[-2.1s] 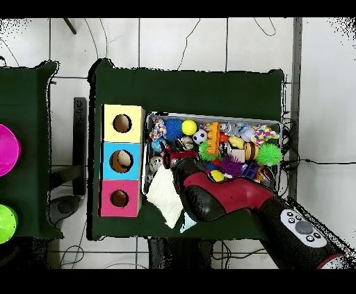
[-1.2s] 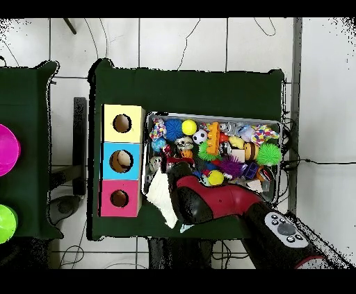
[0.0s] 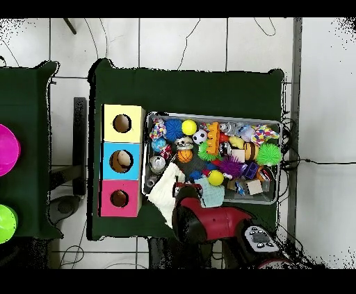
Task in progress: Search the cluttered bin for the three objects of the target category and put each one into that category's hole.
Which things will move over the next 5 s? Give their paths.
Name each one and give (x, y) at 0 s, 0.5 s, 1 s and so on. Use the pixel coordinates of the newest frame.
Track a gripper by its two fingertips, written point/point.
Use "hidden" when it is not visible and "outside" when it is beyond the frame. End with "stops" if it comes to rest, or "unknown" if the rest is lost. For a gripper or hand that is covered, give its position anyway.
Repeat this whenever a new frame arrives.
yellow ball: (215, 178) (215, 178) (216, 178) (218, 179) (220, 180) (224, 181) (227, 179) (228, 180) (228, 181) (228, 182) (225, 185)
blue spiky ball: (196, 178) (195, 179) (196, 179) (198, 180) (202, 181) (205, 183) (208, 182) (209, 183) (211, 184) (210, 184) (206, 184)
light blue cloth: (202, 204) (202, 204) (204, 204) (205, 205) (206, 206) (206, 208) stops
gripper: (182, 177)/(192, 177) (186, 182)/(196, 182) (188, 184)/(199, 184) (193, 183)/(203, 183) (202, 183)/(212, 183) (208, 187)/(219, 188) (212, 186)/(223, 186) (215, 187)/(225, 188) (218, 189)/(229, 190) (223, 190)/(233, 190) (231, 189)/(242, 189)

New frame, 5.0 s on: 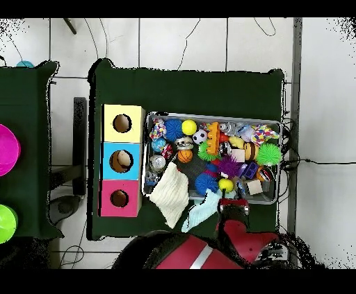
gripper: (230, 189)/(241, 189) (236, 188)/(247, 188) (232, 181)/(243, 181) (227, 174)/(239, 174) (229, 174)/(240, 174) (235, 168)/(246, 168) (235, 162)/(246, 161) (236, 154)/(247, 154) (232, 146)/(243, 146) (224, 134)/(235, 133) (227, 129)/(238, 128)

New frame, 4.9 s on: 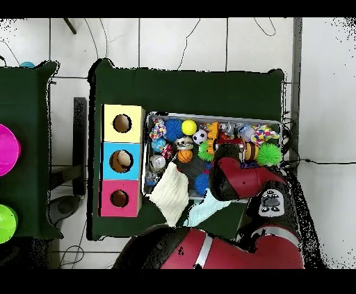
gripper: (226, 129)/(237, 128) (223, 126)/(234, 125) (227, 124)/(238, 124) (227, 125)/(238, 124) (227, 125)/(238, 124) (225, 125)/(235, 124) (224, 126)/(234, 124) (225, 129)/(235, 127) (226, 138)/(236, 136) (223, 145)/(233, 143) (222, 144)/(232, 141)

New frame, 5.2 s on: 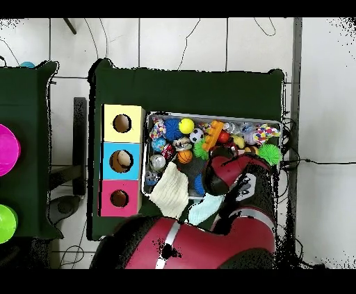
long orange toy brick: (212, 136) (206, 129) (206, 132) stops
wooden cube: hidden hidden (239, 156) (239, 156) (239, 156) (239, 156) (239, 156) (241, 157) (243, 159) stops
toy hamburger: (251, 155) (252, 155) (252, 155) (252, 155) (252, 155) (252, 155) (253, 156) (254, 159) (254, 165) stops
yellow toy duck: (238, 142) (238, 142) (237, 143) (237, 143) (237, 143) (237, 143) (238, 143) (240, 143) (241, 144) (243, 144) (248, 145)
gripper: (223, 141)/(232, 138) (223, 139)/(232, 135) (225, 139)/(233, 136) (226, 138)/(234, 135) (227, 138)/(234, 135) (227, 138)/(234, 135) (229, 136)/(236, 134) (232, 135)/(239, 133) (236, 135)/(243, 132) (243, 133)/(243, 133) (251, 133)/(251, 133)

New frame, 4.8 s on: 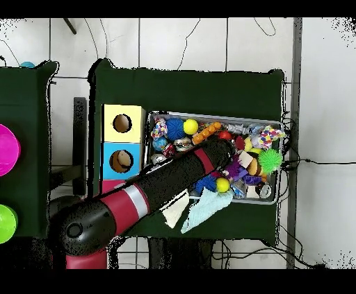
purple spiky ball: (231, 167) (232, 168) hidden (226, 169) (226, 168) (225, 166) (224, 165) (225, 158) (226, 153) hidden hidden
yellow toy duck: (248, 145) (249, 146) hidden (246, 153) (248, 151) (248, 151) (248, 151) (250, 150) stops
gripper: (248, 133)/(248, 133) (253, 136)/(253, 136) (255, 140)/(255, 140) (256, 149)/(256, 149) (251, 160)/(251, 160) (238, 169)/(238, 169) (228, 169)/(228, 169) (231, 156)/(231, 156) (236, 147)/(236, 147) stops

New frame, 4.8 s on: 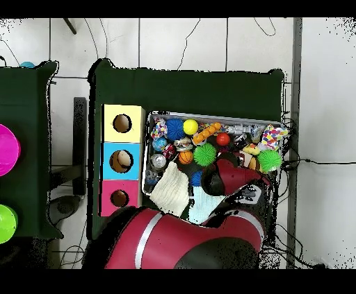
red ball: (222, 139) (222, 139) (214, 141) (215, 141) (214, 141) (213, 141) hidden hidden hidden (216, 142) (217, 143)
gripper: (238, 148)/(238, 148) (236, 145)/(236, 145) (232, 139)/(242, 141) (233, 139)/(242, 140) (230, 139)/(240, 140) (228, 138)/(238, 139) (230, 131)/(240, 133) (231, 128)/(241, 130) (230, 132)/(241, 134) (233, 141)/(243, 143) (238, 145)/(248, 147)

